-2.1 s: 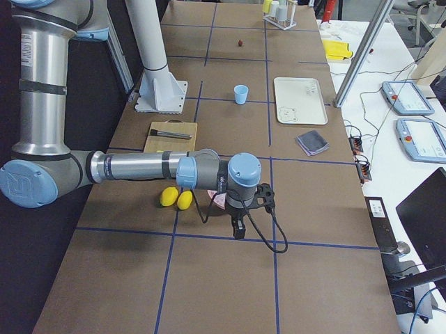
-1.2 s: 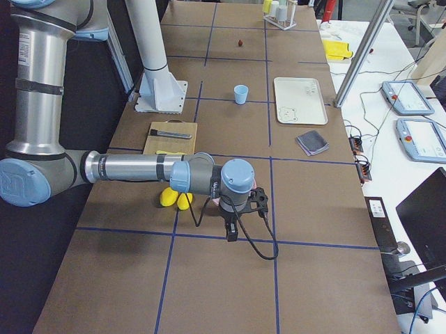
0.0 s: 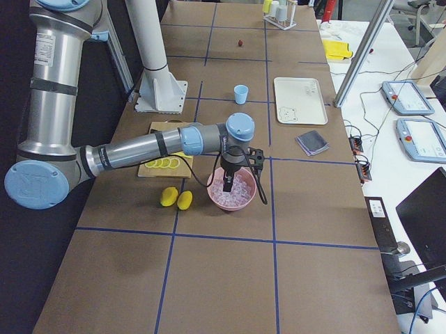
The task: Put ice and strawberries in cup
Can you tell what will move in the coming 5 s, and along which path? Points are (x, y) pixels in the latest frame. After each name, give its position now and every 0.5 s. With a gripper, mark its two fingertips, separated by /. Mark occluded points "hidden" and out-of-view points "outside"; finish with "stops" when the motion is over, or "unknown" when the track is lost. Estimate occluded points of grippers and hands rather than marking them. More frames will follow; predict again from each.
clear ice cube: (219, 183) (219, 183) (219, 183) (219, 183) (219, 183) (219, 183) (219, 183) (219, 181) (218, 179) (219, 174) (225, 153)
robot's right gripper: (228, 169)/(226, 189) (231, 164)/(224, 181) (235, 165)/(223, 180) (236, 165)/(223, 178) (235, 169)/(222, 181) (233, 172)/(222, 183) (232, 174)/(222, 184) (231, 176)/(224, 183) (229, 178)/(225, 182) (230, 173)/(226, 178) (237, 150)/(234, 155)

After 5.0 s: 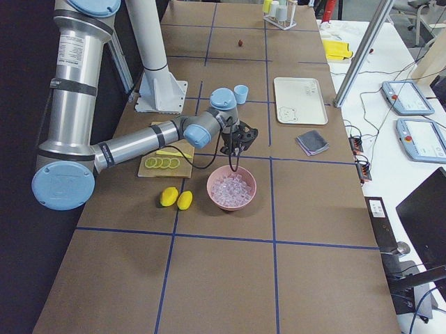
clear ice cube: (225, 153) (229, 122) (234, 90) hidden hidden hidden hidden hidden hidden hidden hidden
robot's right gripper: (237, 150)/(234, 155) (241, 110)/(238, 115) (240, 84)/(238, 88) (241, 83)/(239, 87) (243, 83)/(239, 89) (245, 77)/(238, 89) (250, 93)/(242, 105) (240, 122)/(235, 135) (234, 150)/(234, 164) (231, 170)/(235, 184) (231, 173)/(236, 188)

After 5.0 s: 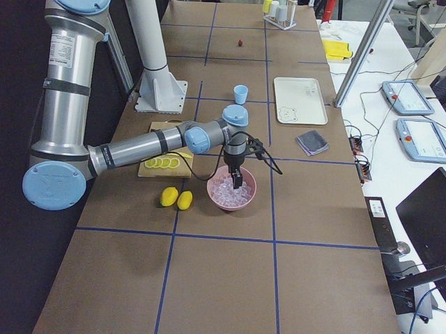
clear ice cube: (229, 195) (229, 195) (229, 195) (229, 195) (229, 195) (229, 191) (231, 173) (238, 135) (245, 98) (244, 87) (241, 88)
robot's right gripper: (231, 173)/(236, 188) (228, 180)/(233, 195) (226, 181)/(231, 196) (223, 185)/(228, 198) (223, 188)/(226, 197) (223, 191)/(225, 195) (228, 170)/(229, 175) (244, 117)/(244, 121) (251, 85)/(250, 88) (248, 84)/(247, 87) (243, 86)/(242, 89)

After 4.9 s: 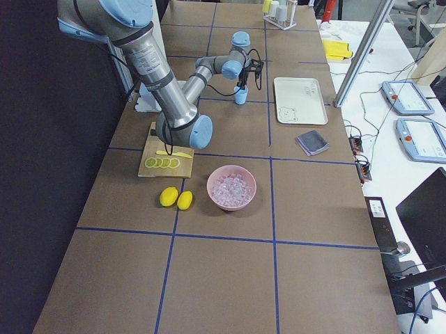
robot's right gripper: (244, 86)/(243, 89) (242, 86)/(241, 89) (244, 80)/(240, 91) (248, 81)/(243, 93) (249, 105)/(246, 118) (238, 145)/(240, 159) (235, 170)/(239, 185) (238, 175)/(242, 190) (237, 180)/(241, 195) stops

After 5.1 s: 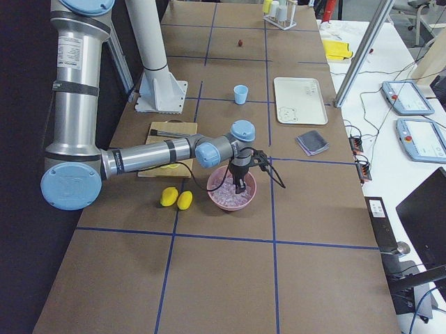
clear ice cube: (240, 193) (241, 178) (242, 163) (243, 132) (241, 115) (239, 99) (238, 86) hidden hidden hidden hidden
robot's left gripper: outside outside outside outside outside outside outside outside (235, 3)/(233, 6) (237, 14)/(235, 20) (241, 24)/(239, 30)
robot's right gripper: (235, 183)/(238, 193) (236, 187)/(237, 191) (236, 175)/(238, 179) (245, 128)/(245, 133) (244, 90)/(243, 93) (241, 83)/(240, 86) (242, 83)/(240, 87) (245, 78)/(241, 89) (253, 94)/(246, 110) (248, 131)/(246, 149) (244, 142)/(244, 161)

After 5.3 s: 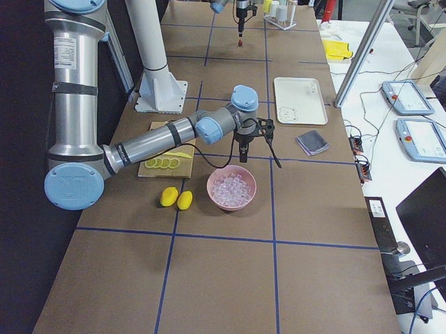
red strawberry: (240, 43) (240, 43) (240, 43) (240, 43) (241, 43) (241, 47) (241, 63) (241, 77) hidden hidden hidden
robot's left gripper: (241, 31)/(239, 37) (240, 37)/(239, 43) (240, 39)/(238, 45) (240, 41)/(238, 47) (239, 44)/(239, 46) (242, 44)/(241, 46) (242, 58)/(242, 60) (238, 79)/(239, 81) (240, 82)/(241, 84) stops

